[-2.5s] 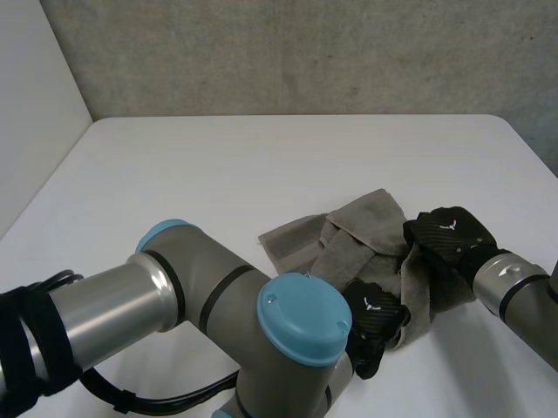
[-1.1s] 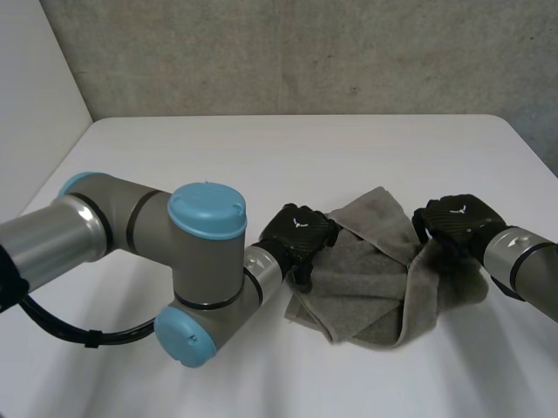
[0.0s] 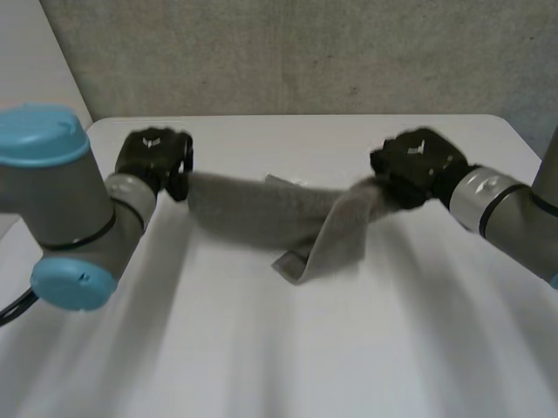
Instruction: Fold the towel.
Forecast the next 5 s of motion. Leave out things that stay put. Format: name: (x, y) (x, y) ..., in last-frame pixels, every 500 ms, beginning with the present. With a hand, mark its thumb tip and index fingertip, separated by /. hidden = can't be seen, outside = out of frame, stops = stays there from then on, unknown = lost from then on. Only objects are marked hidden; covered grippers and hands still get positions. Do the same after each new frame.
gray towel: (296, 218) (292, 241) (288, 264) (284, 275) (279, 280) (280, 264) (284, 235) (288, 206) (292, 202) (297, 215) (298, 217)
left black-gloved robot hand: (181, 196)/(189, 170) (210, 243)/(223, 185) (239, 290)/(256, 200) (219, 232)/(238, 120) (241, 223)/(262, 146) (232, 226)/(252, 167) (205, 226)/(222, 181) (178, 226)/(192, 195) (167, 237)/(181, 208) (167, 255)/(183, 220) (168, 260)/(185, 224)
right black-gloved robot hand: (394, 196)/(377, 172) (361, 208)/(335, 168) (327, 221)/(293, 164) (373, 198)/(341, 118) (388, 285)/(358, 205) (391, 299)/(360, 231) (392, 274)/(362, 222) (394, 249)/(364, 213) (401, 267)/(372, 227) (412, 314)/(385, 257) (415, 311)/(392, 265)

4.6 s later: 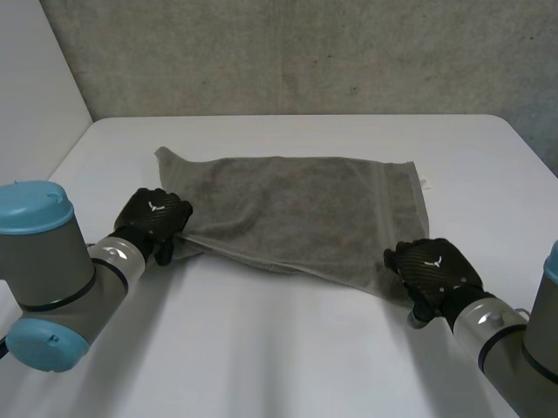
gray towel: (298, 218) (298, 217) (300, 217) (303, 216) (305, 216) (304, 211) (303, 204) (299, 220) (305, 245) (308, 236) (308, 236)
left black-gloved robot hand: (167, 259)/(184, 223) (169, 260)/(185, 224) (168, 263)/(184, 230) (167, 269)/(182, 238) (159, 277)/(180, 241) (139, 266)/(159, 227) (113, 242)/(128, 205) (102, 211)/(118, 169) (146, 218)/(164, 183) (172, 218)/(193, 157) (172, 222)/(189, 140)
right black-gloved robot hand: (414, 323)/(388, 263) (415, 308)/(393, 266) (429, 291)/(410, 255) (453, 274)/(436, 234) (468, 262)/(451, 222) (475, 250)/(457, 206) (485, 233)/(467, 185) (487, 225)/(462, 181) (464, 224)/(439, 190) (447, 229)/(425, 167) (464, 215)/(444, 146)

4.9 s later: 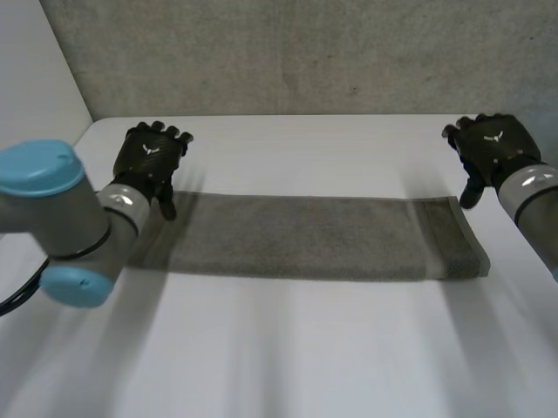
gray towel: (308, 236) (314, 237) (392, 246) (344, 249) (332, 250) (331, 250) (330, 249) (330, 249) (331, 253) (333, 257) (333, 258)
left black-gloved robot hand: (172, 218)/(191, 138) (171, 248)/(178, 158) (168, 243)/(175, 151) (167, 233)/(174, 137) (230, 223)/(249, 126) (241, 234)/(259, 142) (242, 247)/(257, 161) (244, 259)/(256, 179) (245, 252)/(256, 170) (246, 246)/(256, 161) (235, 224)/(243, 134)
right black-gloved robot hand: (465, 206)/(445, 132) (462, 280)/(441, 237) outside (294, 233)/(272, 204) (376, 249)/(342, 186) (398, 265)/(368, 202) (410, 281)/(386, 224) (422, 295)/(404, 243) (424, 294)/(406, 250) (427, 292)/(409, 256) (406, 262)/(382, 215)

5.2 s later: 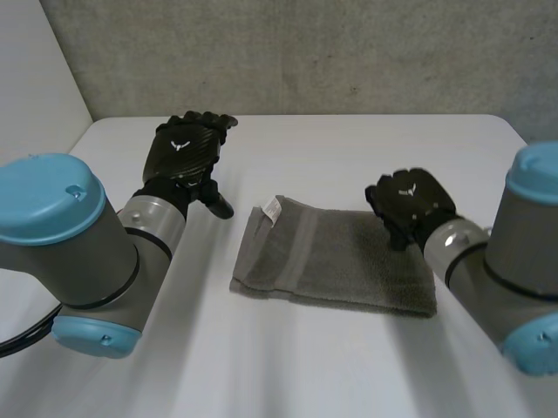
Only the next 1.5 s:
gray towel: (333, 258) (319, 254) (305, 250) (291, 246)
left black-gloved robot hand: (230, 215)/(236, 122) (225, 211)/(230, 118) (220, 206)/(223, 113) (215, 202)/(216, 109)
right black-gloved robot hand: (397, 247)/(369, 195) (348, 264)/(321, 221) (300, 282)/(273, 247) (251, 299)/(225, 273)

